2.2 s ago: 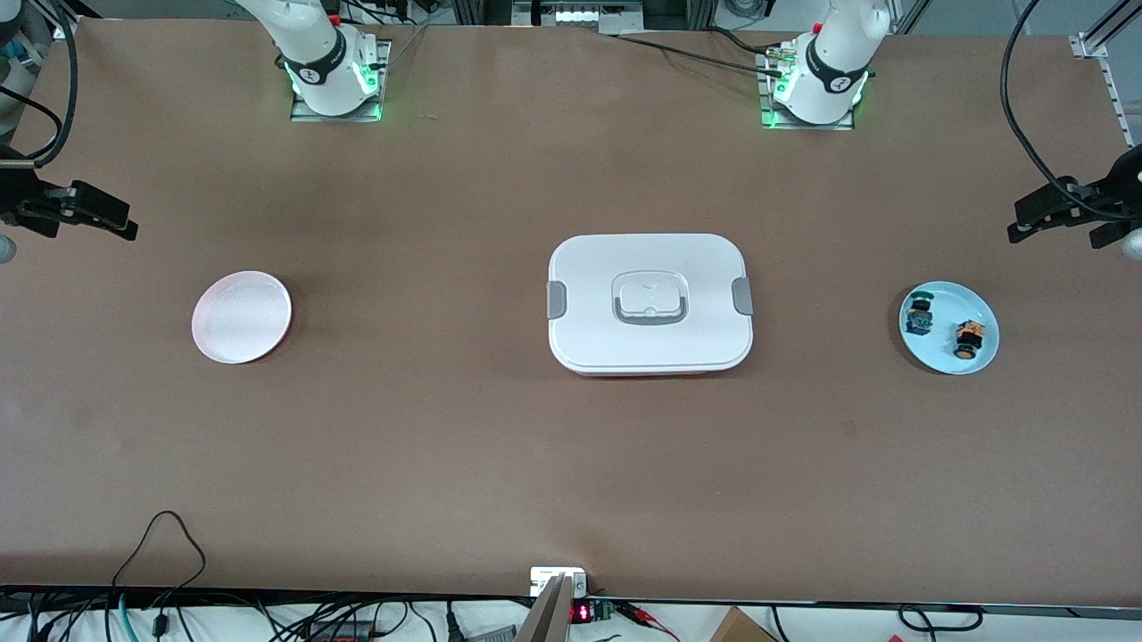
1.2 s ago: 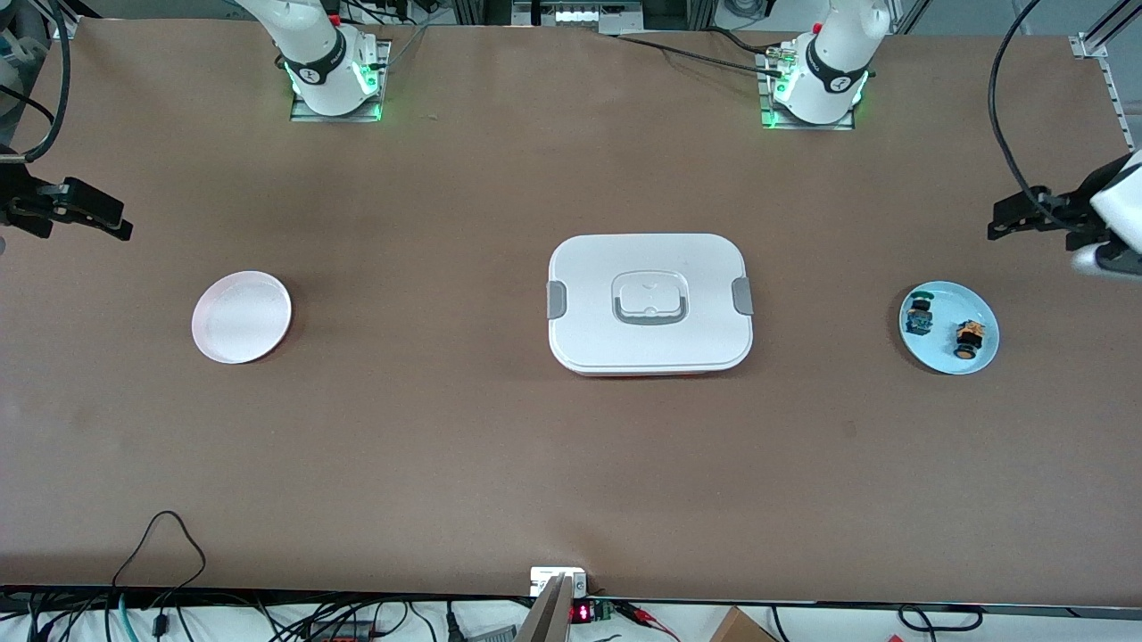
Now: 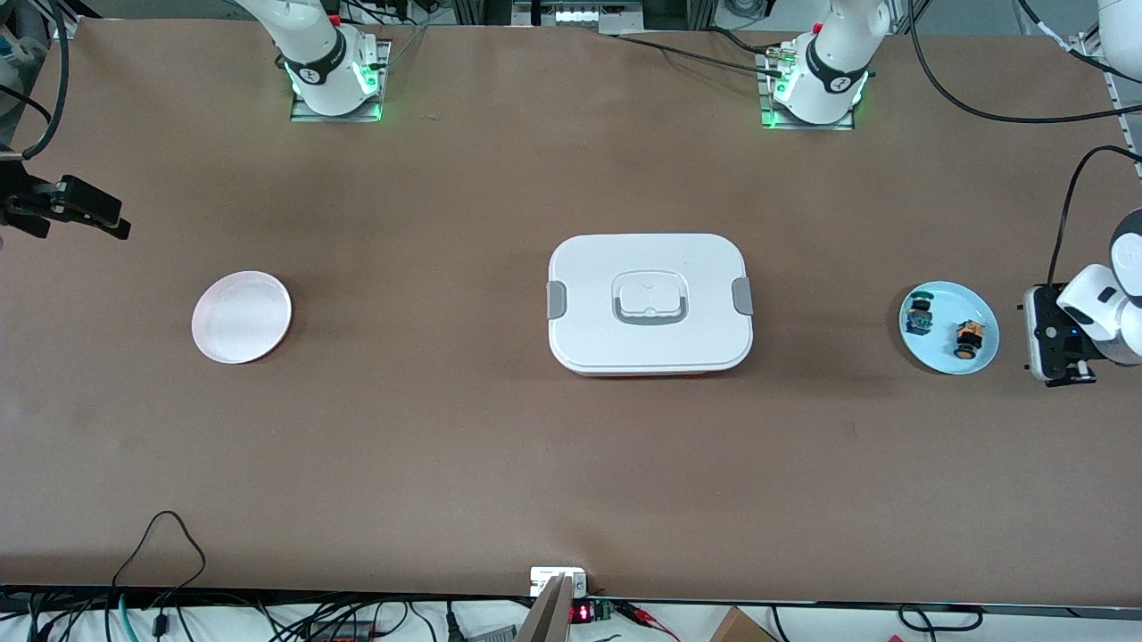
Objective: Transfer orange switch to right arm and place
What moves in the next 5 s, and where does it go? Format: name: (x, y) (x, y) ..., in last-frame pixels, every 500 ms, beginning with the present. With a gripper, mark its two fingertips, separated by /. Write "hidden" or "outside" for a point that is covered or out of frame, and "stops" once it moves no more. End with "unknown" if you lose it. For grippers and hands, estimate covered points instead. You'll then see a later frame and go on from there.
orange switch: (969, 339) (969, 339) (969, 339) (969, 339) (969, 339) (969, 339) (969, 339) (966, 340) (962, 342) (932, 339) (793, 308)
robot's left gripper: (1023, 310)/(1030, 364) (1011, 326)/(998, 376) (1016, 327)/(1005, 373) (1001, 329)/(993, 372) (984, 326)/(976, 368) (980, 323)/(973, 365) (972, 322)/(967, 363) (963, 333)/(958, 363) (963, 334)/(957, 364) (944, 327)/(937, 360) (832, 295)/(821, 332)
robot's right gripper: (49, 230)/(122, 232) (49, 230)/(122, 232) (48, 230)/(122, 232) (46, 229)/(119, 232) (27, 230)/(98, 236) (46, 245)/(114, 252) (44, 259)/(112, 266) (44, 259)/(112, 266) (45, 260)/(112, 267) (47, 261)/(114, 268) (62, 269)/(128, 274)

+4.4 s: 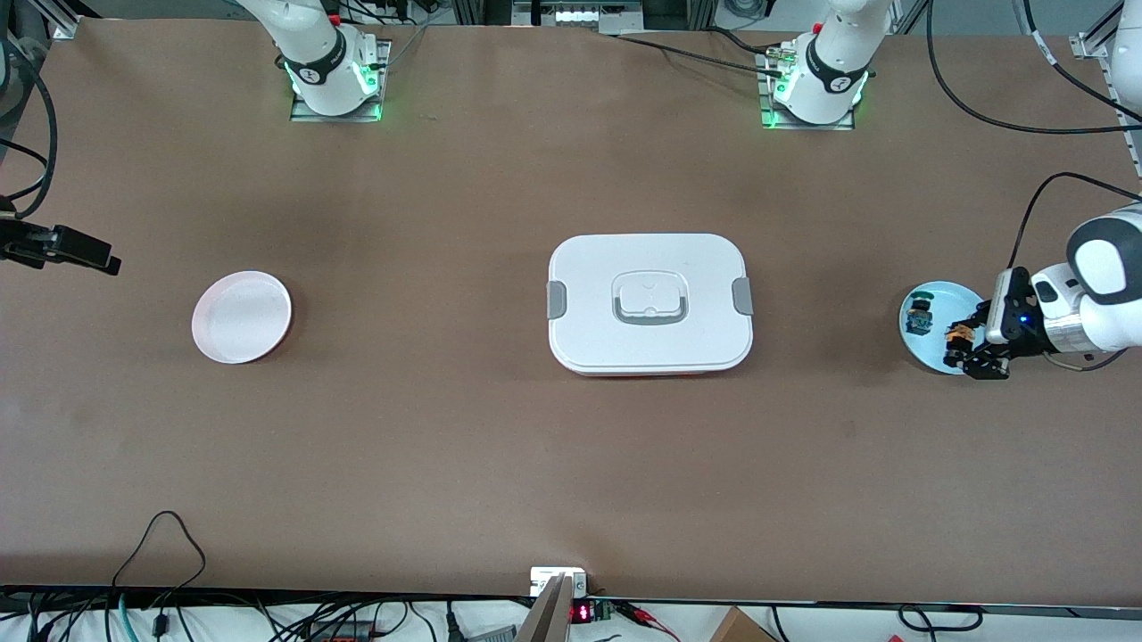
orange switch: (958, 344) (819, 314) (680, 284) (564, 248) (460, 209) (357, 171) (350, 168) stops
robot's left gripper: (953, 330)/(946, 362) (859, 302)/(850, 339) (690, 257)/(676, 298) (513, 214)/(501, 260) (390, 164)/(387, 213) (345, 146)/(348, 197) (336, 138)/(340, 189) stops
robot's right gripper: (45, 260)/(113, 267) (57, 267)/(123, 274) (74, 272)/(140, 273) (107, 263)/(164, 262) (175, 247)/(207, 238) (259, 247)/(254, 237) (281, 215)/(259, 208) (287, 194)/(261, 185) (297, 188)/(267, 180) (321, 184)/(293, 177) (332, 178)/(306, 169)

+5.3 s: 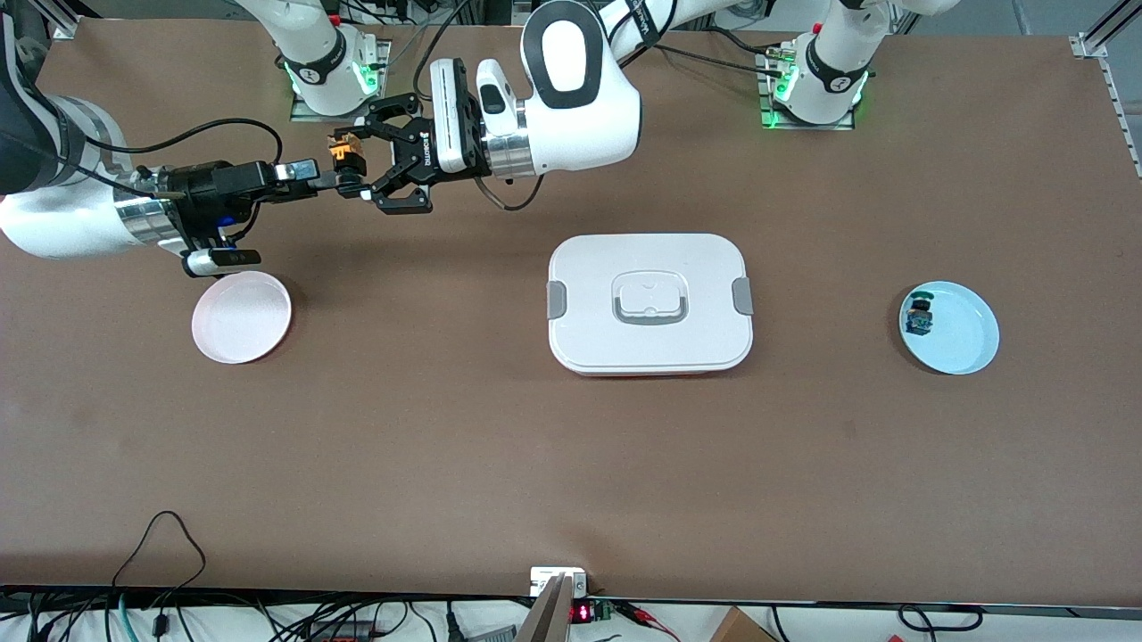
orange switch: (348, 168) (348, 168) (348, 168) (348, 168) (348, 167) (346, 166) (346, 166) (341, 167) (329, 173) (316, 183) (296, 197)
robot's left gripper: (336, 139)/(340, 190) (336, 139)/(340, 190) (335, 139)/(340, 190) (336, 139)/(340, 190) (336, 140)/(340, 191) (334, 138)/(339, 189) (339, 129)/(346, 199) (354, 154)/(363, 226) (528, 269)/(524, 350) (697, 324)/(690, 395) (854, 378)/(863, 444)
robot's right gripper: (341, 176)/(317, 168) (349, 177)/(324, 169) (354, 178)/(328, 169) (362, 171)/(340, 162) (363, 166)/(347, 158) (362, 163)/(350, 157) (362, 162)/(350, 156) (358, 176)/(346, 171) (345, 174)/(334, 168) (331, 181)/(328, 173) (303, 201)/(309, 192)

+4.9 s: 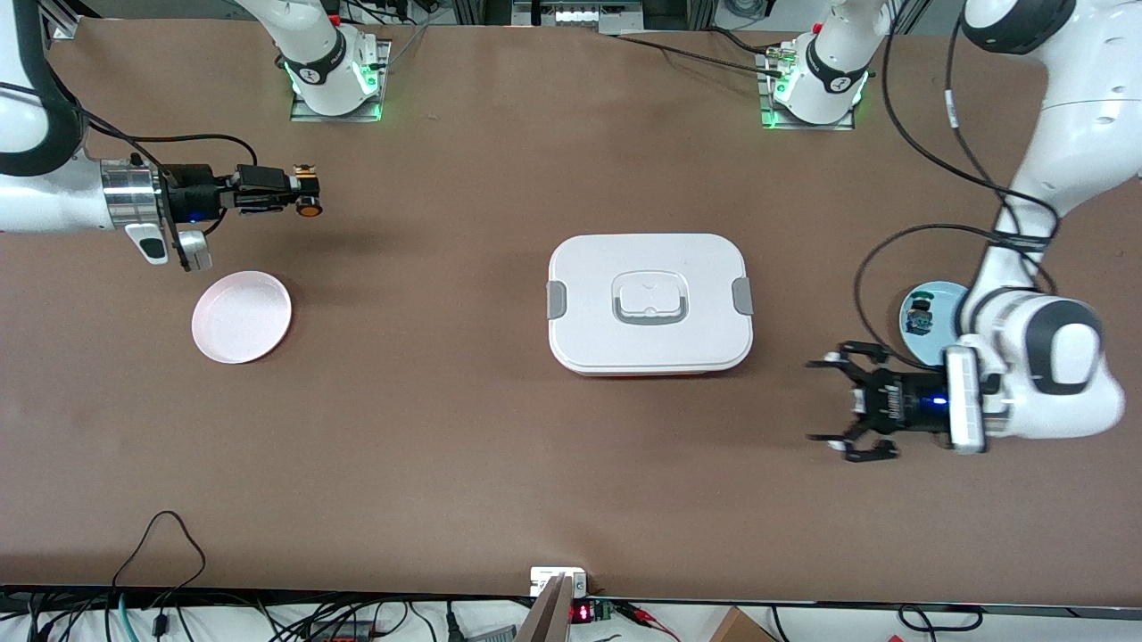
orange switch: (307, 191) (263, 218) (218, 250) (213, 271) (211, 291) (217, 299) (227, 307) (231, 310) stops
robot's left gripper: (807, 367)/(810, 434) (969, 385)/(990, 451) (1065, 366)/(1116, 433) (1044, 308)/(1116, 349) (994, 232)/(1076, 251) (990, 224)/(1063, 224) (967, 222)/(1037, 212) (960, 231)/(1030, 220) (943, 241)/(1013, 232) (955, 243)/(1025, 232) (954, 243)/(1023, 232)
robot's right gripper: (313, 194)/(316, 185) (261, 222)/(274, 210) (209, 255)/(225, 240) (191, 285)/(206, 267) (199, 305)/(210, 286) (206, 312)/(216, 293) (216, 319)/(225, 301) (221, 322)/(229, 304) (228, 322)/(236, 303) (229, 322)/(237, 304) (219, 331)/(236, 292)

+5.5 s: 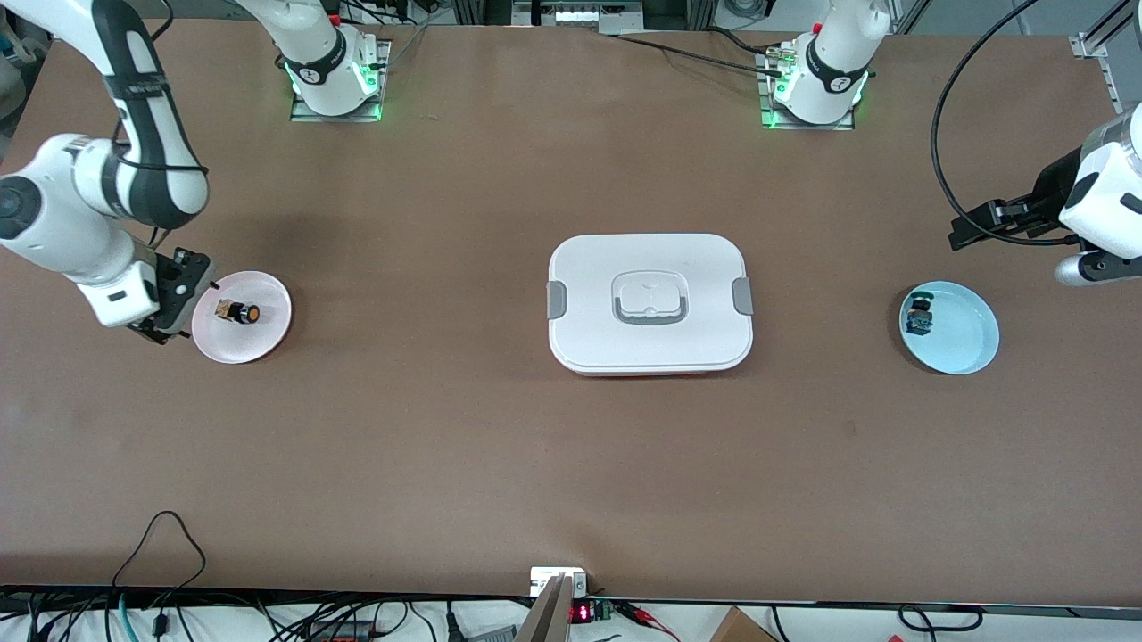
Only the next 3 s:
robot's right gripper: (184, 332)/(211, 288) (150, 308)/(196, 272) (154, 273)/(208, 260) (114, 249)/(174, 251) (27, 225)/(97, 230) outside/(73, 196) (26, 174)/(101, 179)

